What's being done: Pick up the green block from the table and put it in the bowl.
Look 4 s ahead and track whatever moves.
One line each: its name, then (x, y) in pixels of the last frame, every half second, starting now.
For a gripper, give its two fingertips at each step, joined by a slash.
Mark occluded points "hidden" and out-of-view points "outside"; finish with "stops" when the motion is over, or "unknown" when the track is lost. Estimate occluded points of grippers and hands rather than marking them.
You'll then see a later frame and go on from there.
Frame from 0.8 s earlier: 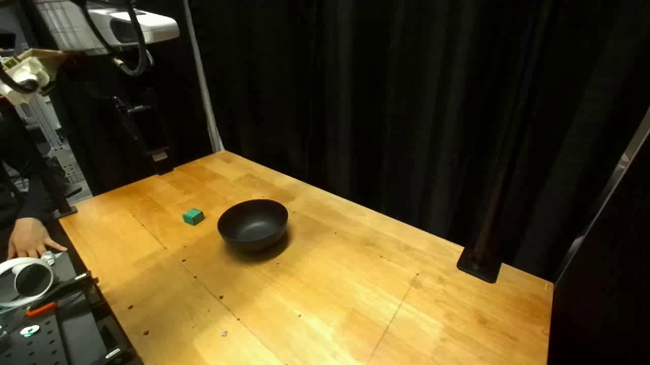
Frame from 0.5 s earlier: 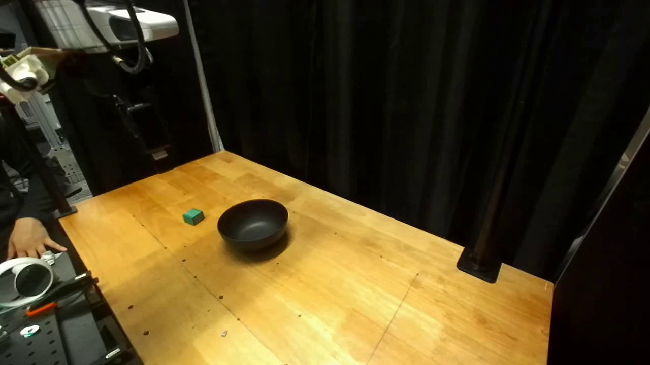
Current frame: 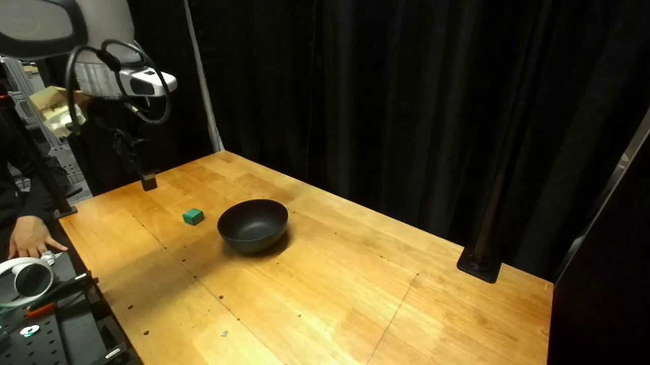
green block: (193, 216) (193, 216) (193, 216) (200, 215) (200, 214) (209, 200) (224, 193) (249, 212) (262, 232)
gripper: (152, 189)/(135, 173) (166, 202)/(147, 189) (189, 216)/(168, 206) (211, 219)/(190, 213) (212, 217)/(200, 213) (217, 218)/(208, 216) (237, 184)/(229, 184) (256, 187)/(246, 188) (229, 160)/(215, 158)

